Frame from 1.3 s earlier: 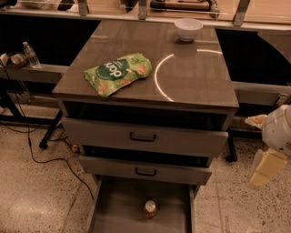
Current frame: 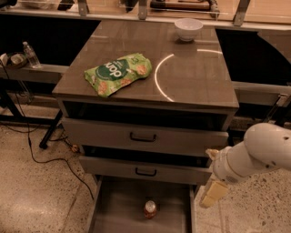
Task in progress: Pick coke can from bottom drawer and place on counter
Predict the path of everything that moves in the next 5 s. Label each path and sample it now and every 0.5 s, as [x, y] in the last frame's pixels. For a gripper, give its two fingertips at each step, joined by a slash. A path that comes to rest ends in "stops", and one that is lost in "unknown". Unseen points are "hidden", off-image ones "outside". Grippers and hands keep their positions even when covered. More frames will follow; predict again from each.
robot gripper with yellow fingers: [203, 205]/[207, 152] [190, 212]/[193, 163] [189, 220]/[193, 174] [190, 228]/[194, 182] [185, 230]/[190, 187] [179, 231]/[185, 194] [175, 231]/[181, 200] [171, 231]/[177, 203] [166, 231]/[174, 202] [159, 231]/[169, 201] [151, 231]/[161, 199]

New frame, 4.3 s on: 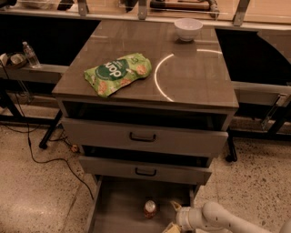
red coke can: [150, 209] [150, 209] [150, 209] [149, 209] [150, 210] [151, 212] [160, 211] [171, 209] [178, 203] [187, 194] [194, 188]
robot gripper with yellow fingers: [162, 231]/[171, 202] [153, 231]/[164, 200] [147, 231]/[158, 198] [143, 222]/[150, 200] [143, 219]/[149, 202] [145, 218]/[150, 204] [153, 217]/[160, 203] [164, 216]/[172, 201] [170, 209]/[179, 194] [179, 200]/[189, 184] [185, 194]/[196, 177]

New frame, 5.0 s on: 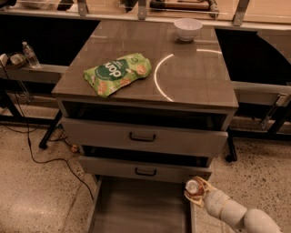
red coke can: [194, 188] [202, 184] [216, 174] [227, 163] [240, 142] [248, 120] [254, 113] [264, 86] [255, 77] [244, 69] [229, 65]
robot gripper with yellow fingers: [185, 194]/[196, 177] [192, 190]/[203, 172] [205, 180]/[217, 161] [213, 170]/[228, 149] [224, 148]/[241, 127] [231, 127]/[249, 104] [236, 120]/[255, 96] [244, 96]/[264, 67] [237, 89]/[257, 58] [227, 82]/[246, 52] [214, 75]/[229, 51]

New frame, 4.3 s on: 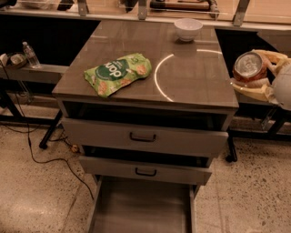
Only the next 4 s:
red coke can: [249, 71] [234, 67] [220, 63] [208, 62] [202, 68] [196, 73] stops
robot gripper with yellow fingers: [231, 84]/[251, 52] [218, 77]/[235, 51] [205, 71]/[218, 50] [194, 68]/[205, 52] [188, 72]/[199, 59] [183, 75]/[193, 66] [177, 81]/[196, 62] [187, 85]/[224, 56] [219, 77]/[270, 40]

